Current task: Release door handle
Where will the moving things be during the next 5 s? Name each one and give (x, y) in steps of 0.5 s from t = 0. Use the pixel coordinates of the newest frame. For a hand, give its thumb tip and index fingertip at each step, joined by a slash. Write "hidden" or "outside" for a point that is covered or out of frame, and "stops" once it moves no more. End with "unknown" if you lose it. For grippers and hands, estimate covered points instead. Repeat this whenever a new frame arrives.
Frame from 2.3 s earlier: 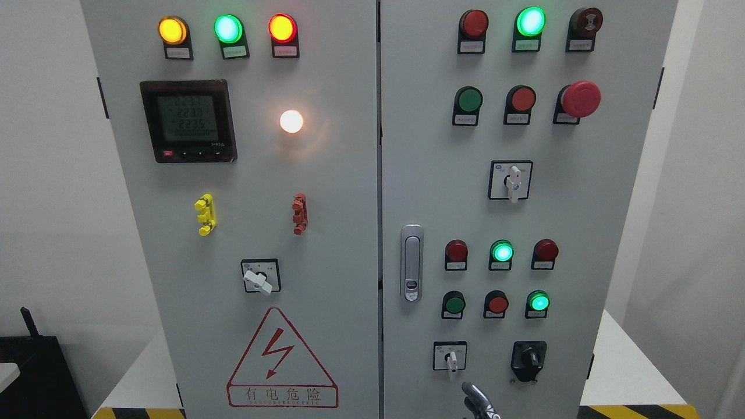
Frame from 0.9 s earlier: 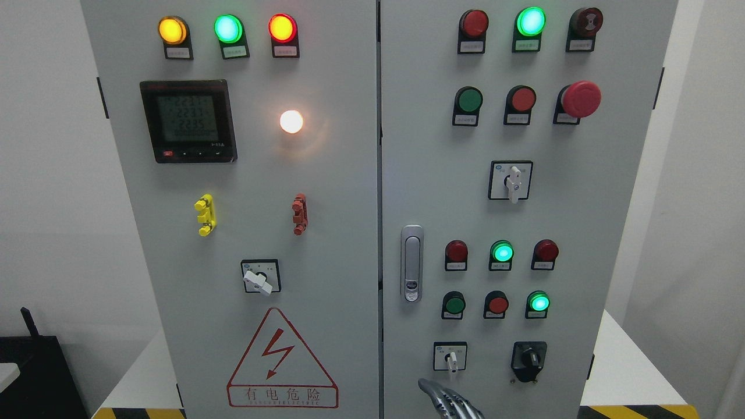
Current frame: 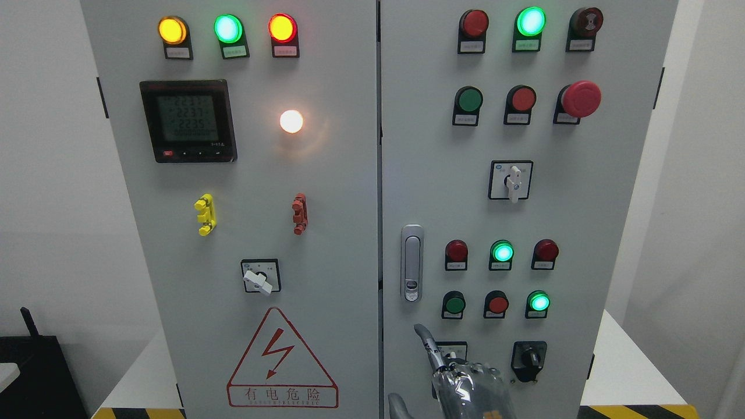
grey five-fingered robot hand: (393, 396)/(418, 327) (394, 377)/(421, 313) (391, 365)/(419, 303) (387, 359)/(413, 297) (385, 357)/(411, 294) (386, 360)/(412, 297) (387, 362)/(412, 298) (387, 356)/(412, 294) (389, 351)/(414, 296) (393, 346)/(416, 300) (397, 333)/(424, 302)

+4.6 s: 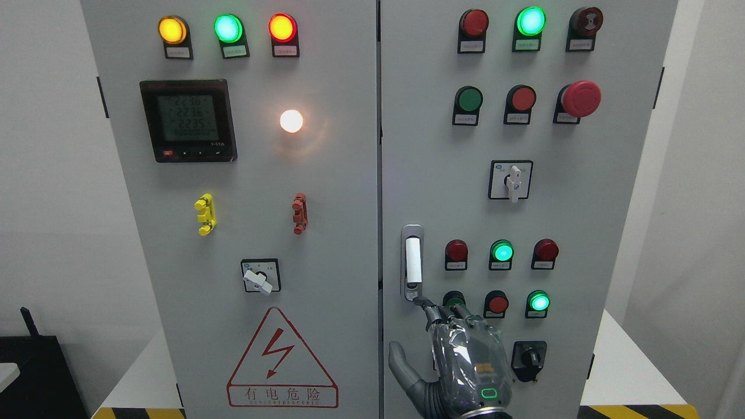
grey five-fingered robot hand: (393, 345)/(417, 300) (397, 330)/(426, 303) (400, 315)/(432, 303) (399, 303)/(431, 295) (398, 292)/(431, 286) (402, 288)/(434, 283) (406, 284)/(437, 281) (409, 282)/(439, 279) (412, 280)/(442, 279) (415, 279)/(445, 279) (419, 279)/(449, 279)

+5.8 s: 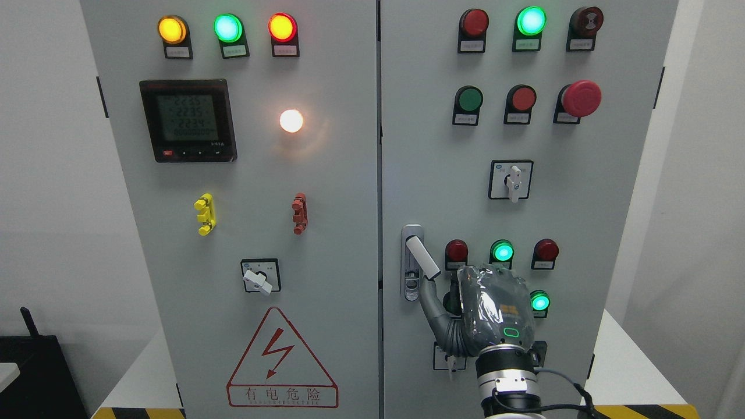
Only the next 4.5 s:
grey five-fingered robot hand: (425, 278)/(455, 278) (430, 274)/(459, 275) (435, 271)/(463, 272) (437, 268)/(465, 269) (440, 266)/(467, 267) (444, 271)/(470, 271) (446, 278)/(473, 277) (458, 299)/(488, 296) (488, 303)/(519, 276) (518, 307)/(551, 257)

